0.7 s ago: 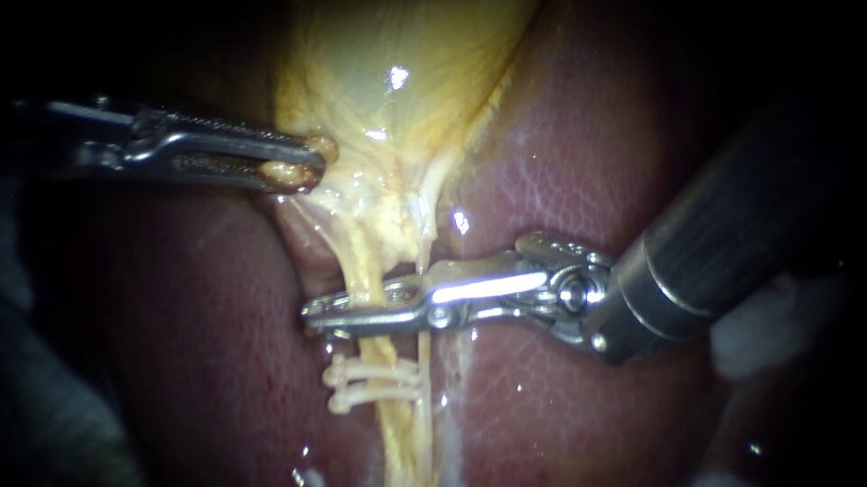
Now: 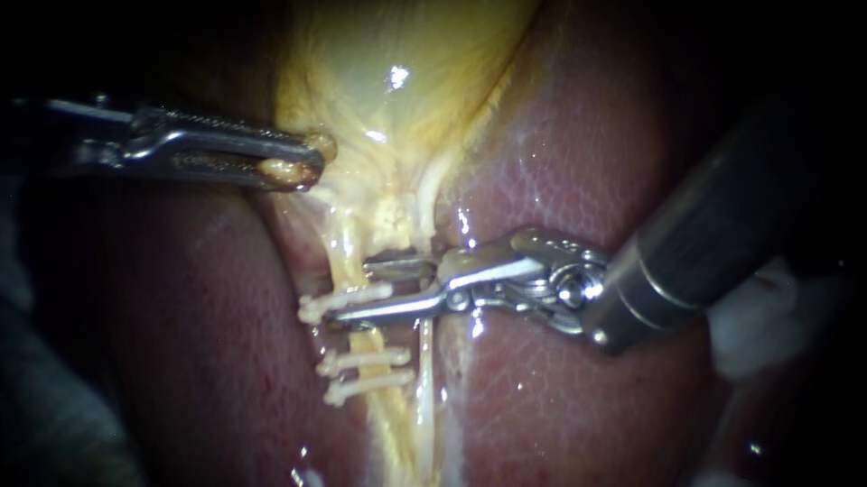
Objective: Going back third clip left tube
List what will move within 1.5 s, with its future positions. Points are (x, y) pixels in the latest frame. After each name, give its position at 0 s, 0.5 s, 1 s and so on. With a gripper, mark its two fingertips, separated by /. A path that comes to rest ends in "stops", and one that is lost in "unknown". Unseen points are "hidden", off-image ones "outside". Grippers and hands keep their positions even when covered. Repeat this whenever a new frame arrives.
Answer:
left gripper: (331, 146)/(316, 176) (329, 145)/(315, 174) (338, 150)/(323, 179) (354, 161)/(337, 188)
right gripper: (329, 318)/(367, 266) (444, 346)/(446, 268) (517, 318)/(518, 235) (520, 315)/(522, 231)

